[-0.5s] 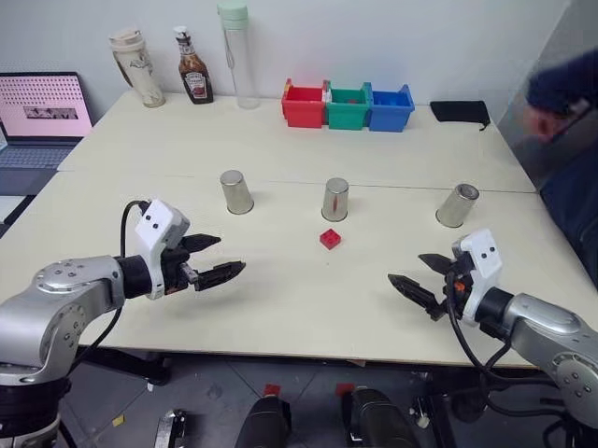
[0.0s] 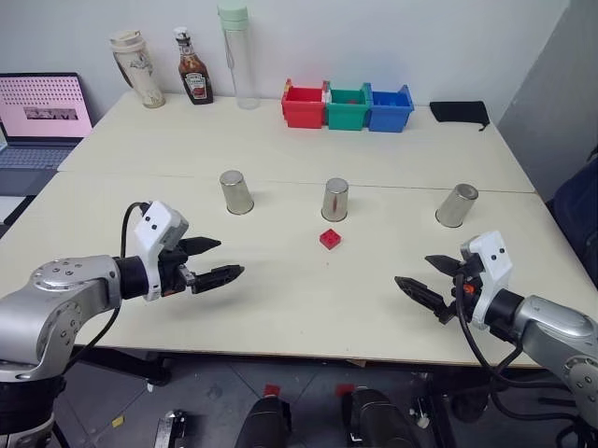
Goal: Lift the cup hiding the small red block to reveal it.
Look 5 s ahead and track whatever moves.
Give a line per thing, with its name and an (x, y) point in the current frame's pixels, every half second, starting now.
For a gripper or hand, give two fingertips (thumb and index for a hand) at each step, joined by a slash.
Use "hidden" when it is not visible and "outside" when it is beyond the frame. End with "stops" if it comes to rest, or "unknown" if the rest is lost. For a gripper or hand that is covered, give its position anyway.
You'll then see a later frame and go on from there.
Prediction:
steel cup: (335, 200) (335, 200) (335, 200) (334, 206) (334, 214) (336, 204) (297, 179) (252, 186) (247, 191) (243, 195) (243, 195)
steel cup: (236, 192) (236, 192) (236, 192) (236, 192) (236, 192) (236, 192) (289, 203) (333, 199) stops
left gripper: (245, 268)/(221, 243) (248, 264)/(226, 238) (252, 259)/(230, 233) (252, 258)/(230, 232) (251, 258)/(229, 232) (253, 256)/(230, 230) (253, 255)/(231, 230) (248, 245)/(223, 224) (240, 230)/(210, 216) (241, 215)/(208, 206) (259, 200)/(225, 193)
right gripper: (394, 277)/(424, 258) (395, 276)/(425, 257) (395, 274)/(426, 256) (394, 272)/(426, 254) (394, 269)/(426, 252) (394, 269)/(426, 251) (394, 267)/(427, 249) (380, 264)/(410, 241) (356, 260)/(382, 228) (335, 254)/(357, 215) (346, 259)/(370, 223)
hand on the left: outside outside (370, 178)/(322, 165) (353, 213)/(316, 211) (348, 221)/(317, 223) (349, 215)/(321, 214) (309, 182)/(284, 184) outside outside outside outside
hand on the right: outside outside outside outside outside (300, 163)/(257, 127) (296, 186)/(278, 181) outside outside outside outside

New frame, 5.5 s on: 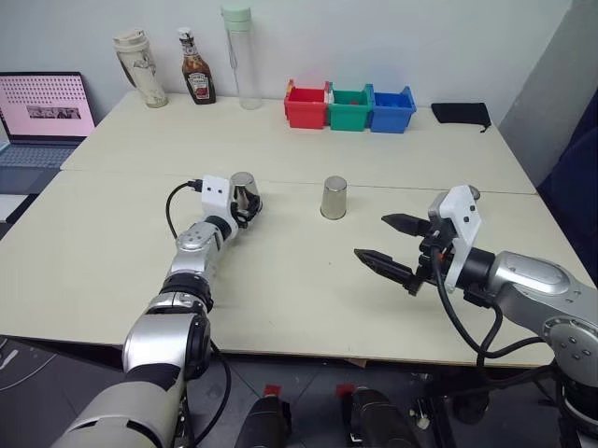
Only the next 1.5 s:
steel cup: (246, 193) (206, 159) (207, 197) (198, 199)
left gripper: (258, 196)/(230, 191) (223, 166)/(193, 161) (221, 208)/(190, 201) (195, 217)/(160, 204)
right gripper: (354, 250)/(380, 218) (351, 248)/(379, 217) (349, 248)/(376, 218) (352, 260)/(377, 231)

